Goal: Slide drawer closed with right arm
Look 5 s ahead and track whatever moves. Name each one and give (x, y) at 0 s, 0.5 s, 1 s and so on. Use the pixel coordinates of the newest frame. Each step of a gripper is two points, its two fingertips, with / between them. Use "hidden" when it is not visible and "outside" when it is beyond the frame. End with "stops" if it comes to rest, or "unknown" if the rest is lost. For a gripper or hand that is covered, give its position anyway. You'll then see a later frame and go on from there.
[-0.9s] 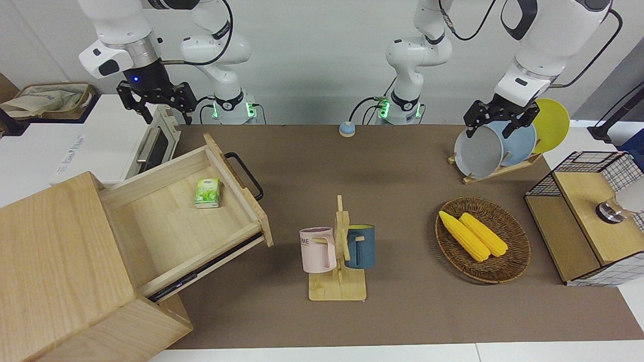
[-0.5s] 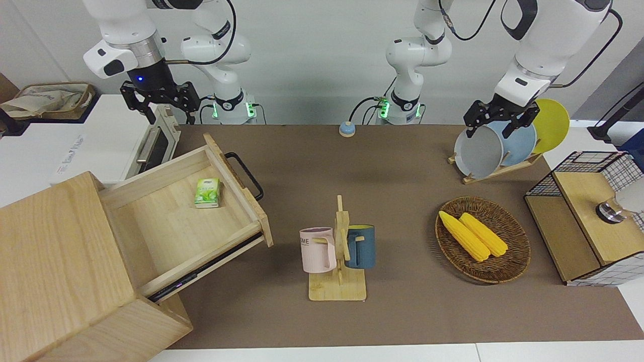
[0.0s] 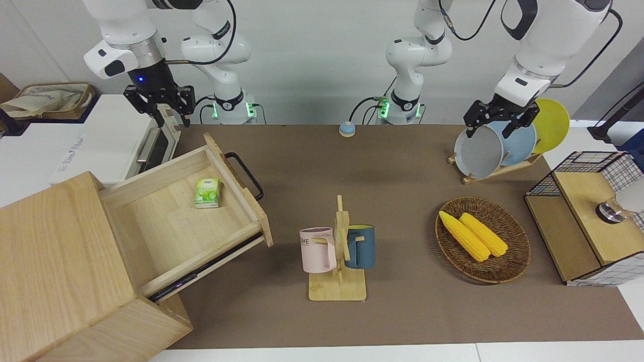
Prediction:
robot's right gripper: (163, 124)/(187, 124) (176, 125)/(176, 125) (176, 120)/(177, 120) (191, 109)/(192, 109) (236, 108)/(236, 108) (278, 123)/(278, 123) (299, 130)/(299, 130) (295, 145)/(295, 145) (282, 162)/(282, 162) (271, 173)/(271, 174) (257, 181)/(257, 181)

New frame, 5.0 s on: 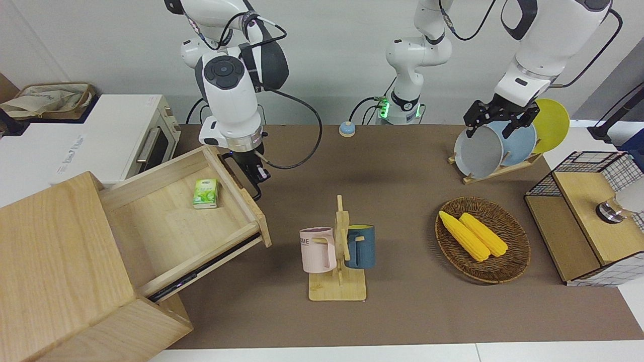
wooden drawer with black handle: (181, 219) (160, 230) (137, 241) (116, 253) (94, 264) (80, 271) stops
small green box: (205, 193) (184, 203) (159, 215) (137, 226) (115, 237) hidden hidden hidden hidden hidden hidden
robot's right gripper: (257, 181)/(257, 181) (239, 190)/(239, 190) (215, 198)/(215, 199) (194, 204)/(194, 205) (170, 210)/(171, 210) (153, 212)/(153, 212) (149, 211)/(149, 212) (150, 212)/(150, 212) (184, 205)/(184, 205) (205, 140)/(205, 140) (195, 121)/(195, 121)

